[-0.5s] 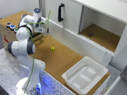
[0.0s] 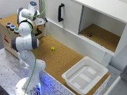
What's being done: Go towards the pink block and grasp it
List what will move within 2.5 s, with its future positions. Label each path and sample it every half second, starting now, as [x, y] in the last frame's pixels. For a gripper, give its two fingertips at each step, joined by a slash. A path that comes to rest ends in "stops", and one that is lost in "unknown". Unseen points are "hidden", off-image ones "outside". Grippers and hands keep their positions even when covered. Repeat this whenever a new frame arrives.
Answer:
gripper: [35, 22]/[28, 24] [29, 20]/[24, 23] [25, 21]/[21, 25] [25, 22]/[21, 27] [25, 24]/[23, 26] [27, 21]/[25, 23]

